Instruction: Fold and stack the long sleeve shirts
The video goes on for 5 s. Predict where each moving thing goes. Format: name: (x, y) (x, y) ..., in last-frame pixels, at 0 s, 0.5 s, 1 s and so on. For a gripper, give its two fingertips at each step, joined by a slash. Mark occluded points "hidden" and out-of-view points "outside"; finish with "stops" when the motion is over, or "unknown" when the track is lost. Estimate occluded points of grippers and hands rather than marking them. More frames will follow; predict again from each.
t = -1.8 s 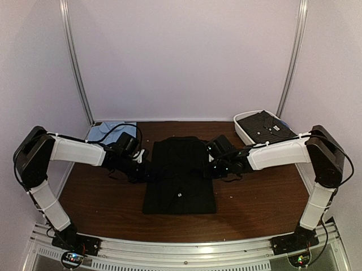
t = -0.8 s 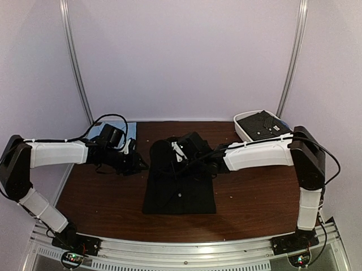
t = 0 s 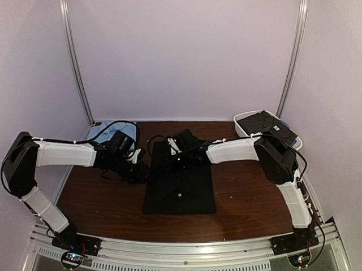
robot's left gripper: (146, 182)/(154, 180) (150, 176)/(156, 175) (151, 180)/(156, 180) (157, 172)/(158, 172) (155, 168)/(156, 167) (153, 170)/(159, 168) (152, 170)/(158, 167) (142, 162)/(152, 157) (155, 161)/(160, 159) (177, 171)/(181, 170) (177, 173)/(182, 172)
robot's right gripper: (159, 167)/(166, 166) (161, 159)/(168, 159) (172, 153)/(180, 152) (181, 159)/(190, 158) (186, 164)/(195, 162) (163, 192)/(171, 186) (157, 200)/(165, 194) (172, 172)/(181, 170) (187, 159)/(195, 159) (196, 165)/(203, 166) (204, 171)/(210, 172)

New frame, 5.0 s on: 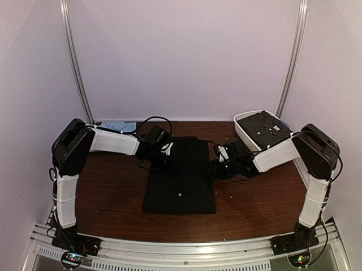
robot's left gripper: (178, 173)/(182, 171) (176, 167)/(182, 166) (154, 168)/(160, 167) (140, 175)/(146, 173) (138, 184)/(144, 183) (140, 194)/(146, 193) (139, 209)/(145, 208) (140, 211)/(145, 210) (144, 211)/(147, 210) (145, 211)/(145, 211) (142, 207)/(142, 207)
robot's right gripper: (204, 171)/(209, 173) (209, 159)/(215, 160) (197, 174)/(203, 175) (207, 180)/(213, 181) (218, 172)/(226, 173) (217, 197)/(224, 197) (210, 211)/(217, 211) (209, 212)/(215, 212) (208, 212)/(214, 213) (213, 215)/(213, 215) (216, 208)/(216, 208)

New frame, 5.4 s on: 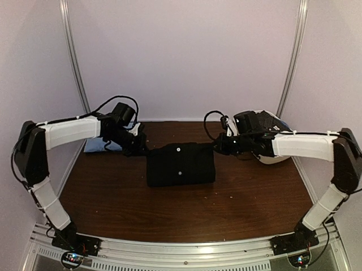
black button-up shirt: (181, 165) (181, 163) (183, 178) stops
robot's left gripper: (150, 154)/(150, 154) (158, 155)/(158, 155) (151, 173)/(151, 172) (150, 163)/(151, 163) (133, 160)/(143, 157) (155, 158)/(160, 157) (165, 162)/(168, 162) (158, 162)/(160, 161) (151, 160)/(154, 159) (147, 153)/(152, 152) (169, 183)/(173, 183)
robot's right gripper: (210, 147)/(210, 147) (207, 152)/(207, 152) (212, 164)/(212, 164) (207, 155)/(207, 155) (208, 152)/(215, 153) (183, 155)/(190, 155) (179, 161)/(185, 161) (189, 156)/(195, 157) (194, 154)/(201, 155) (191, 156)/(200, 155) (185, 186)/(194, 184)

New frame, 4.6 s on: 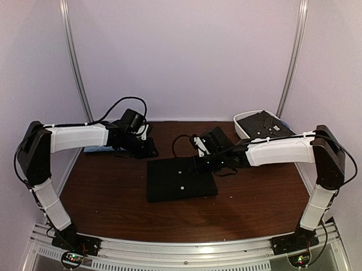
black button-up shirt: (181, 179) (181, 179) (181, 180) (180, 180) (180, 180) (180, 180) (180, 180) (180, 179) (166, 176) (155, 172) (147, 164)
robot's left gripper: (154, 156)/(159, 155) (169, 188)/(173, 187) (164, 190)/(168, 189) (151, 202)/(155, 202) (137, 190)/(143, 189) (142, 186)/(150, 183) (148, 184)/(154, 182) (151, 183)/(151, 183) (137, 168)/(137, 168) (131, 160)/(131, 160) (133, 141)/(133, 141)
robot's right gripper: (186, 168)/(195, 166) (188, 192)/(197, 189) (195, 197)/(205, 194) (204, 199)/(214, 197) (208, 195)/(218, 194) (211, 184)/(225, 183) (217, 175)/(233, 175) (215, 175)/(231, 174) (198, 177)/(209, 176) (179, 161)/(183, 161) (158, 174)/(161, 174)

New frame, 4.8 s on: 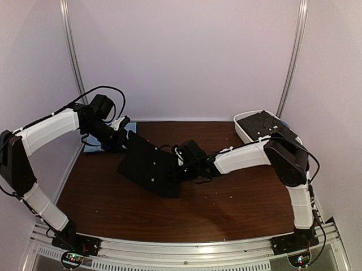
black button-up shirt: (150, 165) (142, 160) (144, 158) (172, 172) (189, 183) (189, 183) (189, 183) (189, 183) (187, 183) (188, 185) (189, 189)
robot's left gripper: (131, 151)/(131, 151) (138, 134)/(139, 134) (142, 135)/(142, 135) (181, 152)/(183, 152) (206, 169)/(218, 168) (160, 158)/(170, 156) (159, 163)/(169, 163) (158, 169)/(168, 169) (164, 172)/(167, 172) (166, 168)/(167, 168) (153, 174)/(163, 174)
robot's right gripper: (170, 175)/(173, 175) (141, 171)/(146, 172) (148, 168)/(154, 169) (205, 130)/(215, 134) (223, 148)/(236, 151) (222, 174)/(235, 176) (217, 182)/(229, 184) (212, 184)/(223, 186) (207, 182)/(215, 183) (211, 178)/(212, 178) (219, 182)/(227, 182)

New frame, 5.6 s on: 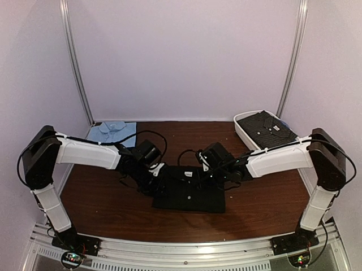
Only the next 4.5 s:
black button-up shirt: (189, 189) (190, 189) (207, 190) (215, 191) stops
light blue folded shirt: (111, 137) (111, 137) (111, 137) (111, 137) (111, 137) (112, 136) (119, 141) (134, 152) (145, 158) (153, 162)
robot's left gripper: (163, 197)/(168, 196) (159, 203)/(165, 203) (147, 165)/(153, 164) (120, 157)/(125, 153) (124, 153)/(128, 147) (128, 151)/(131, 146) (132, 155)/(133, 155) (156, 173)/(156, 173) (169, 182)/(169, 182) (173, 180)/(174, 180)
robot's right gripper: (191, 183)/(200, 182) (192, 188)/(202, 187) (209, 189)/(218, 188) (226, 187)/(235, 187) (227, 169)/(241, 169) (231, 162)/(246, 162) (229, 161)/(243, 162) (225, 166)/(239, 166) (223, 171)/(236, 170) (223, 171)/(237, 170)

